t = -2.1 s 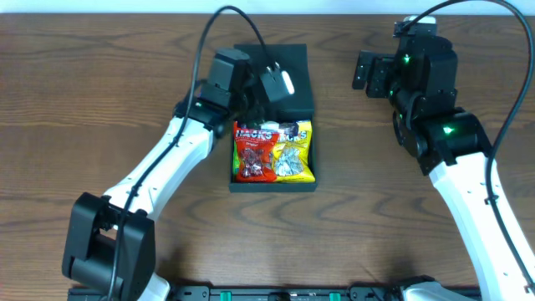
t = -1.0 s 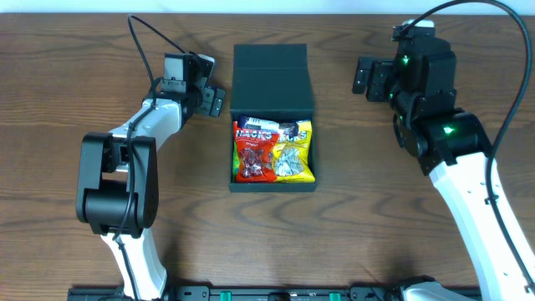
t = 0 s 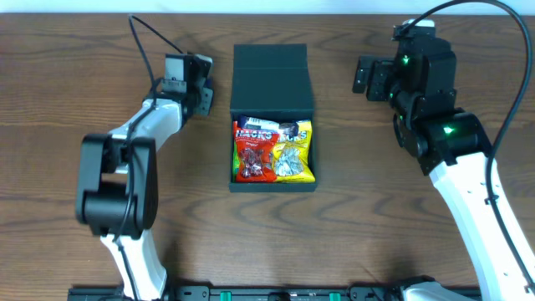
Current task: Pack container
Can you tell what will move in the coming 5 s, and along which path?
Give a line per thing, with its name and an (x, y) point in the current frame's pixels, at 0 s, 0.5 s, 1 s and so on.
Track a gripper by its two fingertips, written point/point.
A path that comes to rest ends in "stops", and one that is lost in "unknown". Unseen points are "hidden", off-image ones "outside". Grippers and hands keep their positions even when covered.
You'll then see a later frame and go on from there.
blue Eclipse gum pack: (203, 92) (203, 75) hidden hidden (273, 158) stops
left gripper: (209, 102)/(193, 99) (213, 89)/(194, 86) (259, 135)/(240, 131) (290, 162)/(266, 157) (298, 162)/(262, 157) (261, 117)/(237, 112) (219, 84)/(201, 85) (213, 82)/(207, 84) (223, 80)/(220, 82) (228, 79)/(226, 82) (232, 78)/(231, 81)
right gripper: (355, 90)/(361, 59) (355, 84)/(363, 49) (353, 92)/(358, 59) (350, 100)/(352, 67) (349, 105)/(347, 70) (346, 97)/(346, 64) (340, 93)/(344, 68) (327, 95)/(330, 85) (322, 99)/(323, 94) (318, 100)/(319, 95) (315, 99)/(315, 94)

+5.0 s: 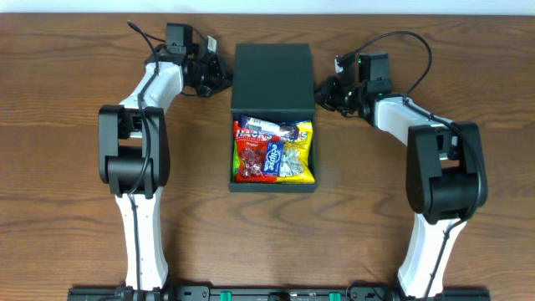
dark green hinged box lid: (273, 77) (273, 69) (273, 69) (273, 78) (273, 97) (273, 124) (273, 150) stops
left gripper: (232, 78)/(231, 81) (231, 66)/(230, 70) (225, 55)/(225, 60) (224, 65)/(224, 70) (219, 74)/(219, 79) (211, 82)/(211, 87) (203, 91)/(202, 95) (202, 133)/(201, 137) (210, 172)/(201, 187) (216, 183)/(195, 217) (202, 188)/(181, 232)
right gripper: (315, 99)/(315, 94) (316, 86)/(316, 81) (319, 94)/(319, 85) (321, 98)/(322, 88) (322, 95)/(323, 85) (324, 85)/(325, 78) (326, 75)/(326, 71) (327, 116)/(327, 108) (313, 148)/(307, 130) (309, 159)/(298, 132) (309, 159)/(298, 132)

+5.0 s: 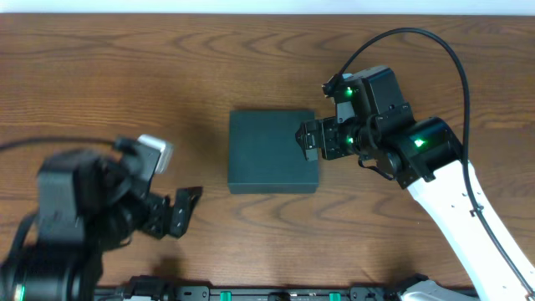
left gripper: (202, 188)/(181, 232) (185, 191)/(159, 214) (167, 195)/(136, 197) (171, 186)/(138, 189) stops
right gripper: (309, 159)/(298, 132) (309, 159)/(298, 132) (309, 159)/(298, 132) (309, 159)/(298, 132) (309, 159)/(298, 132) (331, 181)/(319, 146) (356, 215)/(342, 171) (352, 228)/(340, 187) (348, 242)/(337, 203) (345, 250)/(336, 212) (345, 250)/(336, 212)

